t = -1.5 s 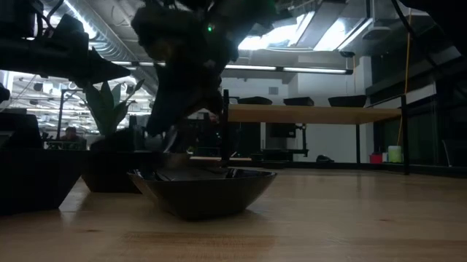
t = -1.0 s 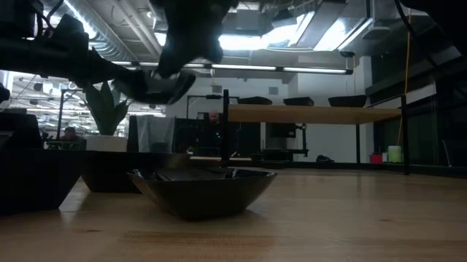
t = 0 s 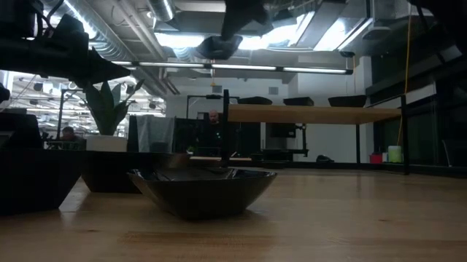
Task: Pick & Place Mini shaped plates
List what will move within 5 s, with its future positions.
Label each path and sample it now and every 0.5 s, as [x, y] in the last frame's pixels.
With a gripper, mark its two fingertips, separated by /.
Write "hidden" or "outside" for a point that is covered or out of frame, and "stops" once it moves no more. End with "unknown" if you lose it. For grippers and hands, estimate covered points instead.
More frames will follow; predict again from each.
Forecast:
small shallow black plate: [218, 48] [234, 62] [249, 76] [252, 80] [252, 81] [252, 86] [253, 91] [254, 99] stops
robot's right gripper: [227, 43]/[228, 43] [250, 62]/[250, 62] [259, 73]/[259, 73] [260, 77]/[261, 77] [259, 77]/[259, 77] [260, 80]/[260, 80] [258, 88]/[258, 88] [260, 89]/[261, 90] [256, 86]/[257, 87] [245, 71]/[245, 71] [247, 71]/[246, 72]

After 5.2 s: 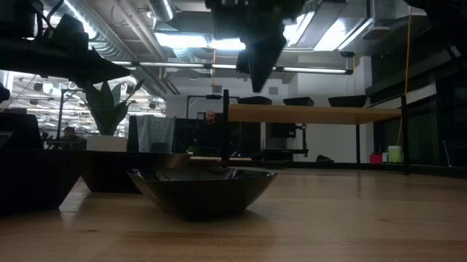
black square mini bowl: [134, 172] [134, 172] [134, 172] [134, 172] [134, 172] [134, 172] [137, 169] [141, 165] [146, 162] [168, 137] [199, 106]
robot's right gripper: [258, 98]/[257, 99] [284, 157]/[283, 157] [283, 186]/[282, 186] [244, 137]/[241, 135] [212, 126]/[205, 119] [186, 138]/[178, 128] [185, 165]/[175, 153] [182, 171]/[172, 158] [179, 164]/[178, 163] [198, 140]/[198, 140] [216, 109]/[216, 109]

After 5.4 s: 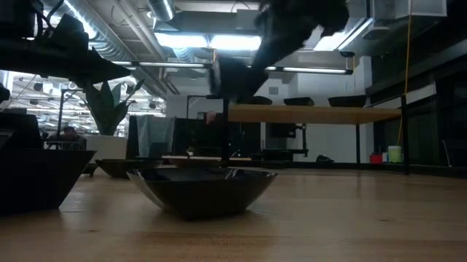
black square mini bowl: [236, 79] [278, 57] [309, 63] [331, 73] [346, 79] [349, 89] [347, 94] [347, 100] stops
robot's right gripper: [253, 75]/[253, 75] [292, 48]/[292, 48] [318, 63]/[318, 63] [338, 72]/[338, 72] [350, 78]/[350, 78] [357, 92]/[357, 92] [351, 93]/[352, 92] [349, 97]/[352, 93] [329, 88]/[333, 86] [309, 75]/[312, 74] [290, 92]/[291, 91]

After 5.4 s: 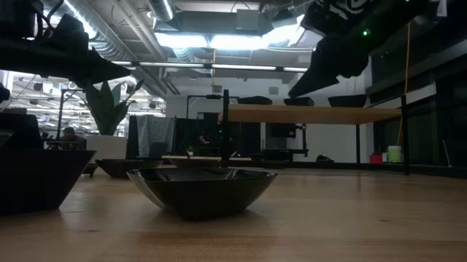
robot's right gripper: [289, 101]/[290, 99] [272, 109]/[272, 105] [267, 104]/[267, 101] [246, 128]/[245, 121] [213, 151]/[212, 141] [201, 146]/[200, 137] [201, 160]/[201, 151] [197, 164]/[198, 153] [199, 167]/[200, 158] [202, 168]/[204, 162] [199, 165]/[199, 164]

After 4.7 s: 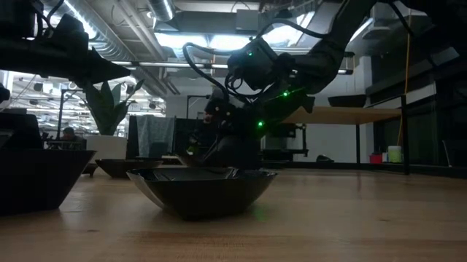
rounded black mini plate: [203, 162] [198, 159] [181, 154] [189, 118] [214, 76] [241, 45] [262, 61] [263, 77] [258, 87] [255, 94] [255, 97]
robot's right gripper: [200, 167]/[201, 164] [190, 159]/[190, 159] [170, 145]/[170, 145] [185, 101]/[185, 101] [211, 60]/[211, 60] [241, 33]/[241, 33] [254, 52]/[254, 52] [254, 64]/[254, 64] [248, 77]/[248, 77] [246, 76]/[251, 78] [239, 76]/[243, 76]

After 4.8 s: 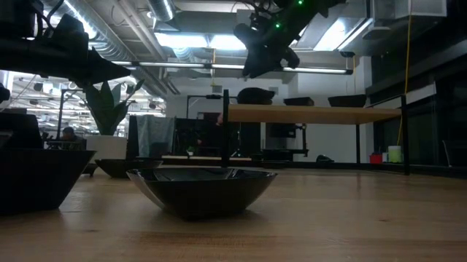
robot's right gripper: [245, 77]/[252, 79] [252, 87]/[252, 84] [263, 95]/[262, 91] [263, 98]/[263, 96] [260, 97]/[261, 96] [254, 81]/[255, 81] [254, 81]/[255, 82] [256, 83]/[257, 83] [255, 82]/[259, 84] [247, 87]/[256, 91] [229, 75]/[233, 78]

